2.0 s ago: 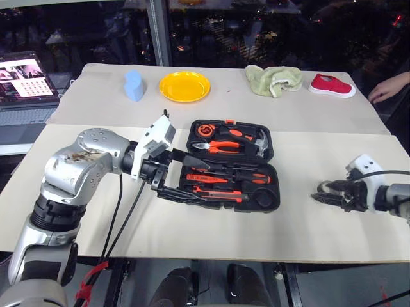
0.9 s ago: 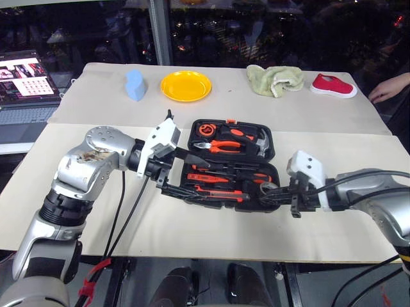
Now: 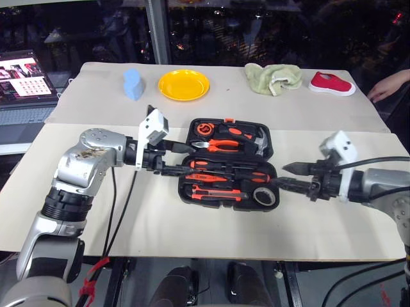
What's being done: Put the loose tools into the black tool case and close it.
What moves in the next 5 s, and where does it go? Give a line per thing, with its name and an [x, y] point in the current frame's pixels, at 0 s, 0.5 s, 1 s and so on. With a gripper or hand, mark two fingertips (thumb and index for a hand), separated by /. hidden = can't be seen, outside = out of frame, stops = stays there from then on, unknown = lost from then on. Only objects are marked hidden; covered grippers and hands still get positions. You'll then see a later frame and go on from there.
black tool case: [229, 166] [229, 166] [229, 169] [229, 178] [227, 184] [230, 185] [230, 193] [229, 197] stops
black tape roll: [264, 196] [264, 196] [267, 200] [269, 209] [266, 216] [270, 218] [271, 228] [271, 233] stops
left gripper: [197, 171]/[195, 150] [187, 171]/[186, 161] [180, 178]/[180, 175] [177, 195]/[177, 192] [174, 194]/[174, 192] [178, 191]/[178, 189] [176, 206]/[176, 203] [173, 190]/[172, 187] [181, 170]/[178, 169] [186, 167]/[184, 168] [185, 166]/[183, 167]
right gripper: [269, 182]/[282, 168] [274, 179]/[279, 172] [279, 184]/[280, 181] [281, 199]/[282, 196] [283, 199]/[284, 197] [280, 190]/[281, 188] [281, 203]/[282, 201] [281, 196]/[291, 189] [272, 177]/[281, 173] [266, 173]/[270, 171] [267, 174]/[270, 173]

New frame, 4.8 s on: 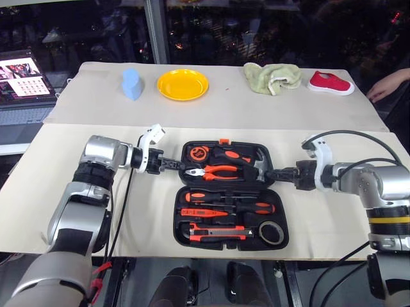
black tool case: [229, 197] [229, 197] [229, 197] [229, 197] [229, 197] [231, 197] [236, 166] [236, 164] [233, 169] [224, 188] [225, 198]
black tape roll: [271, 233] [271, 233] [272, 233] [273, 233] [273, 233] [273, 233] [274, 209] [268, 210] [261, 212] [249, 220] hidden
left gripper: [186, 167]/[183, 168] [183, 166]/[182, 167] [186, 169]/[183, 170] [184, 171]/[181, 171] [186, 176]/[183, 175] [182, 172]/[181, 171] [190, 149]/[190, 146] [193, 145]/[192, 141] [190, 148]/[187, 145] [172, 155]/[161, 147] [166, 153]/[152, 143]
right gripper: [266, 175]/[270, 173] [268, 172]/[272, 171] [268, 172]/[271, 171] [266, 171]/[270, 171] [266, 171]/[270, 171] [268, 172]/[272, 171] [277, 152]/[279, 149] [280, 155]/[283, 153] [281, 168]/[284, 164] [277, 212]/[284, 200] [272, 252]/[280, 234]
human hand: [372, 102]/[366, 99] [372, 102]/[366, 99] [371, 102]/[365, 99] [370, 100]/[364, 98] [369, 100]/[363, 97] [371, 102]/[365, 99] [373, 100]/[367, 98] [370, 100]/[364, 97] [364, 100]/[358, 98] [360, 106]/[354, 103] [369, 109]/[363, 106]

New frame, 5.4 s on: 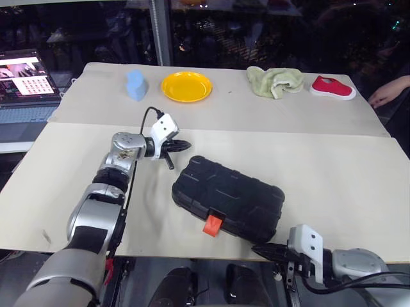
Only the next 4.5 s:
black tool case: [228, 200] [238, 186] [240, 185] [237, 185] [236, 185] [236, 185] [235, 184] [231, 182] stops
left gripper: [191, 146]/[190, 143] [191, 166]/[190, 163] [201, 151]/[201, 149] [222, 182]/[223, 180] [226, 186]/[228, 184] [227, 185]/[228, 183] [232, 187]/[233, 185] [237, 189]/[238, 187] [238, 188]/[239, 186] [227, 187]/[230, 180]
right gripper: [251, 249]/[253, 246] [272, 210]/[274, 208] [277, 224]/[278, 223] [266, 220]/[267, 218] [253, 218]/[255, 216] [246, 218]/[247, 216] [242, 216]/[243, 214] [239, 211]/[241, 209] [239, 206]/[241, 204] [254, 203]/[259, 199]
human hand: [374, 107]/[368, 104] [375, 109]/[370, 105] [375, 107]/[370, 104] [370, 107]/[364, 104] [368, 107]/[362, 104] [368, 107]/[362, 104] [368, 107]/[362, 104] [363, 106]/[358, 103] stops

